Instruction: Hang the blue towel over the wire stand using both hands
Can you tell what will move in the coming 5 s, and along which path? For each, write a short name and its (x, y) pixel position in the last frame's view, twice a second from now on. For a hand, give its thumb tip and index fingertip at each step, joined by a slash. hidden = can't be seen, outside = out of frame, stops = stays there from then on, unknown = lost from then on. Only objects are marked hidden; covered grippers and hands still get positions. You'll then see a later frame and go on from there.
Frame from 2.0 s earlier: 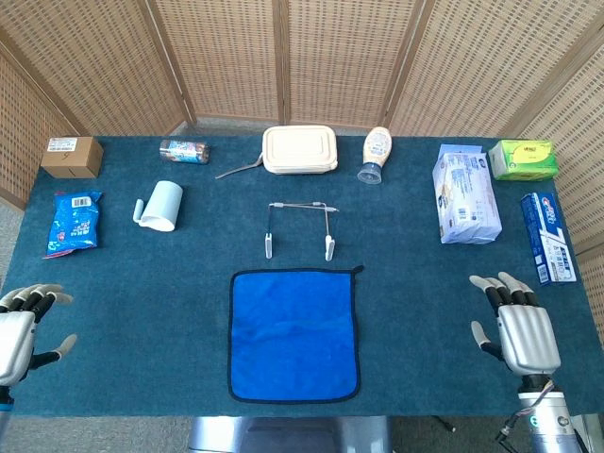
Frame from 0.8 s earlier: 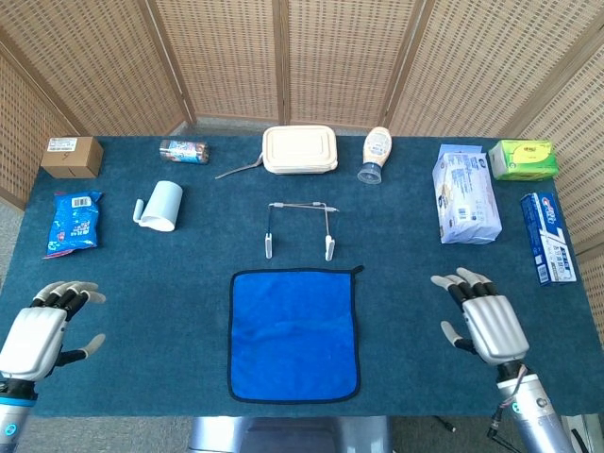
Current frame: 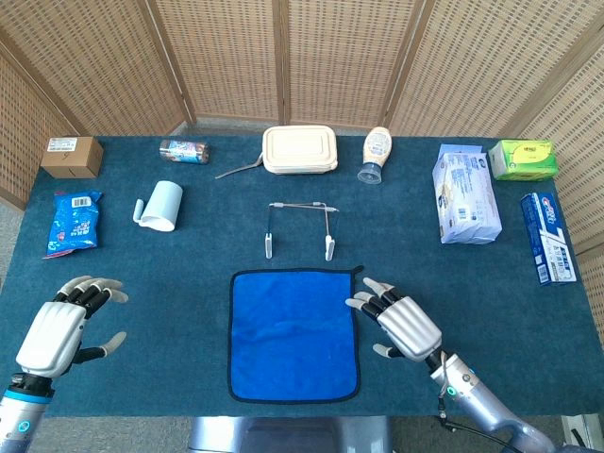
left robot hand: (125, 333)/(126, 299) (126, 333)/(129, 299) (126, 334)/(128, 301) (123, 334)/(124, 303) (117, 336)/(117, 305) (112, 337)/(112, 306) (112, 337)/(112, 306) (111, 337)/(111, 306) (126, 339)/(128, 309) (163, 344)/(171, 317) (199, 344)/(213, 320)
right robot hand: (375, 346)/(346, 302) (367, 344)/(334, 305) (363, 336)/(329, 300) (357, 335)/(321, 300) (348, 335)/(308, 301) (338, 333)/(304, 306) (332, 331)/(314, 318) (327, 328)/(315, 321) (327, 327)/(315, 320) (331, 327)/(318, 319) (334, 327)/(321, 320)

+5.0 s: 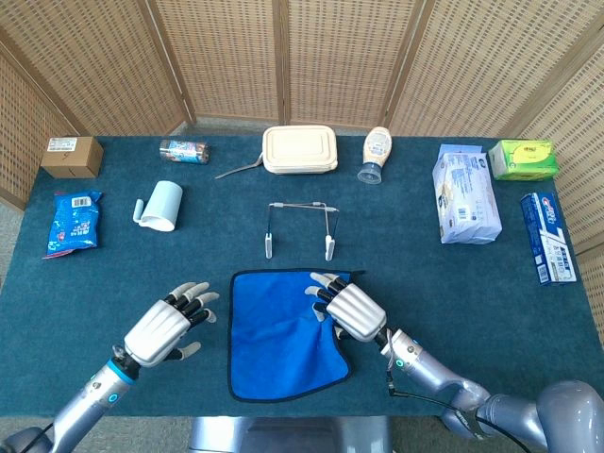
blue towel: (288, 334) (289, 334) (289, 334) (290, 333) (292, 332) (293, 331) (294, 330) (294, 329) (292, 327) (288, 322) (281, 310)
left robot hand: (199, 344)/(213, 320) (210, 344)/(235, 313) (218, 343)/(245, 315) (227, 338)/(255, 313) (234, 337)/(265, 311) (245, 333)/(271, 314) (247, 333)/(274, 316) (242, 332)/(258, 323) (233, 331)/(247, 320) (230, 327)/(244, 314) (221, 310)/(235, 293)
right robot hand: (334, 327)/(321, 320) (336, 328)/(323, 320) (336, 327)/(324, 319) (338, 327)/(325, 317) (341, 325)/(327, 314) (343, 324)/(329, 313) (343, 323)/(330, 312) (343, 324)/(330, 313) (342, 325)/(327, 314) (338, 323)/(324, 310) (338, 308)/(323, 291)

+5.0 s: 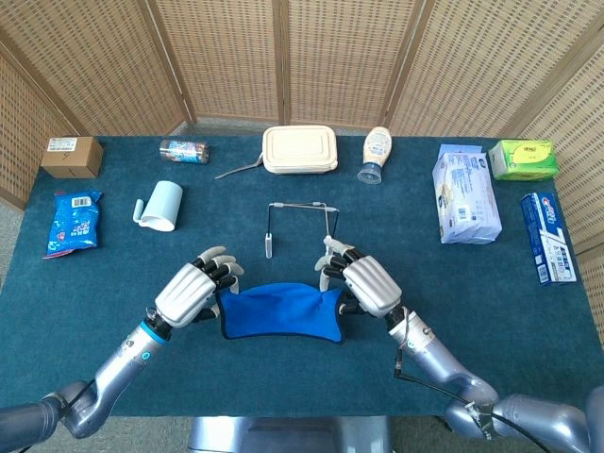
blue towel: (281, 310) (280, 277) (281, 245) (286, 215) (292, 193) (296, 186) (295, 193) (293, 198) (292, 201) stops
left robot hand: (221, 310)/(235, 293) (210, 275)/(224, 254) (207, 241)/(221, 218) (213, 211)/(226, 187) (222, 189)/(234, 165) (229, 182)/(239, 158) (229, 189)/(238, 167) (225, 194)/(235, 172) (224, 197)/(234, 176) stops
right robot hand: (338, 308)/(323, 291) (347, 274)/(331, 254) (354, 245)/(340, 224) (359, 215)/(347, 193) (362, 191)/(350, 170) (363, 182)/(352, 161) (363, 188)/(352, 168) (360, 193)/(349, 174) (361, 197)/(350, 178) (362, 200)/(352, 181) (362, 203)/(352, 185)

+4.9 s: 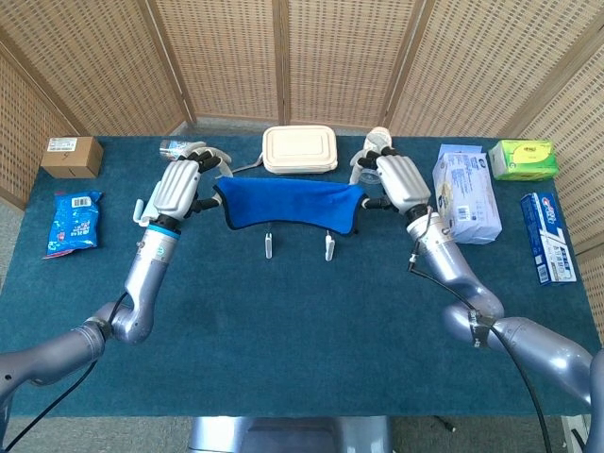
blue towel: (290, 203) (294, 210) (293, 213) (293, 217) (296, 219) (304, 222) stops
left robot hand: (222, 197)/(231, 177) (226, 201)/(233, 178) (225, 202)/(234, 173) (222, 204)/(231, 158) (220, 204)/(225, 146) (218, 202)/(218, 143) (216, 202)/(216, 143) (211, 202)/(211, 142) (194, 209)/(190, 149) (151, 245)/(144, 192) (103, 296)/(92, 245)
right robot hand: (361, 203)/(351, 185) (364, 205)/(355, 187) (364, 209)/(350, 182) (365, 212)/(349, 170) (368, 216)/(350, 159) (372, 218)/(354, 152) (374, 220)/(358, 156) (381, 224)/(365, 161) (395, 225)/(384, 159) (418, 238)/(418, 170) (448, 265)/(458, 195)

